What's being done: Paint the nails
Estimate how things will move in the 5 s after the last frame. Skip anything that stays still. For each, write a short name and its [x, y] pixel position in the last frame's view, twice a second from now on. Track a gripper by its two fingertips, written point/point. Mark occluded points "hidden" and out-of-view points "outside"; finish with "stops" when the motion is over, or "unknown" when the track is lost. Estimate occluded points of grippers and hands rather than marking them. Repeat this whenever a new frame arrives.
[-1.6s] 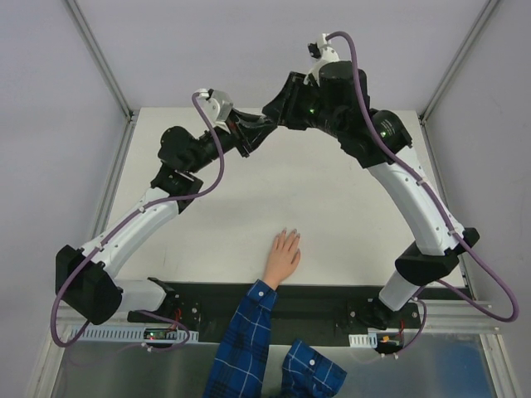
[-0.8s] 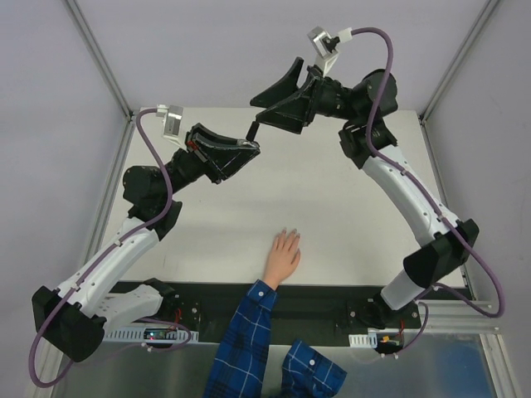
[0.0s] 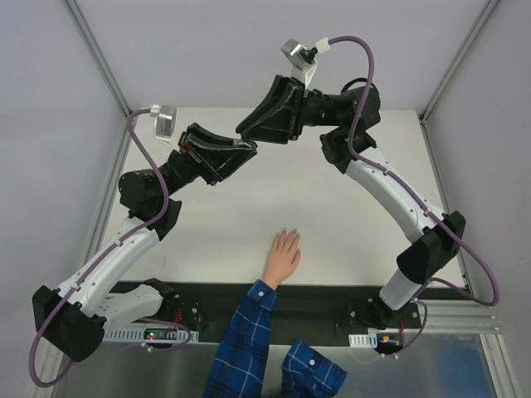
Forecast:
nail polish bottle with black cap: [246, 139] [252, 118] [253, 120] [251, 138] [252, 149] [251, 150] [247, 147] [247, 137] [249, 131] [246, 141] [247, 150]
robot's left gripper: [255, 143]/[255, 147] [257, 127]/[259, 131] [273, 110]/[277, 114] [261, 145]/[264, 148] [263, 157]/[263, 161] [262, 156]/[262, 160] [259, 150]/[259, 154] [257, 141]/[258, 144] [263, 122]/[266, 125] [254, 142]/[256, 146] [258, 156]/[258, 160]
robot's right gripper: [241, 134]/[237, 129] [238, 117]/[238, 115] [265, 99]/[270, 99] [269, 135]/[295, 114] [250, 135]/[248, 121] [250, 138]/[242, 129] [239, 142]/[234, 138] [237, 132]/[238, 130] [249, 114]/[259, 112] [264, 144]/[281, 117] [243, 136]/[239, 125]

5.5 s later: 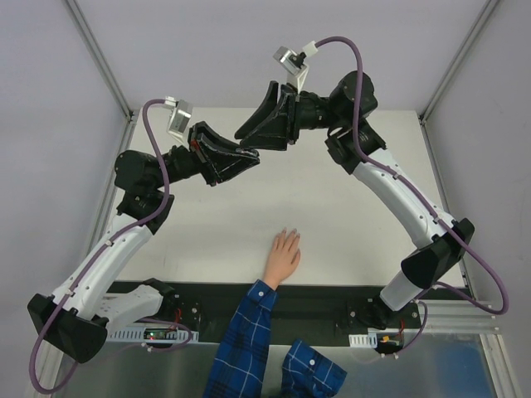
nail polish bottle with black cap: [246, 148] [244, 139] hidden [250, 140] [244, 157] [241, 164] [244, 158] hidden [244, 147] [242, 160] [241, 161]
robot's left gripper: [258, 152]/[258, 156] [256, 143]/[257, 146] [254, 122]/[258, 125] [258, 141]/[261, 144] [254, 168]/[255, 173] [255, 171]/[255, 176] [254, 165]/[255, 169] [256, 135]/[258, 139] [255, 147]/[257, 151] [254, 167]/[254, 172] [254, 167]/[255, 172]
robot's right gripper: [240, 143]/[235, 135] [237, 133]/[236, 131] [245, 111]/[249, 110] [251, 138]/[279, 117] [244, 155]/[243, 136] [235, 158]/[229, 146] [234, 153]/[233, 150] [242, 123]/[248, 121] [251, 145]/[274, 121] [235, 149]/[234, 135] [231, 156]/[229, 149]

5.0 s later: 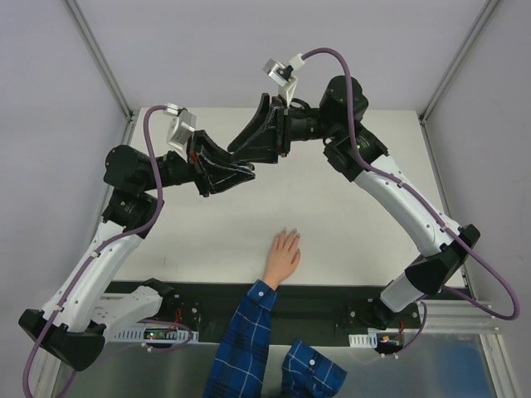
nail polish bottle with black cap: [241, 161] hidden [237, 138] [235, 160] [240, 167] [241, 166] [254, 158] hidden hidden hidden [329, 182]
robot's left gripper: [254, 167]/[255, 172] [250, 150]/[252, 154] [248, 138]/[251, 142] [246, 164]/[247, 169] [251, 170]/[252, 175] [252, 171]/[252, 176] [236, 149]/[249, 176] [203, 145]/[230, 157] [205, 150]/[232, 159] [202, 149]/[230, 157] [201, 145]/[230, 152]
robot's right gripper: [231, 156]/[229, 148] [231, 138]/[233, 136] [235, 144]/[260, 127] [239, 153]/[246, 132] [234, 164]/[235, 148] [235, 161]/[236, 155] [249, 147]/[251, 145] [312, 172]/[315, 172] [325, 172]/[328, 171] [333, 178]/[336, 177] [328, 170]/[332, 169]

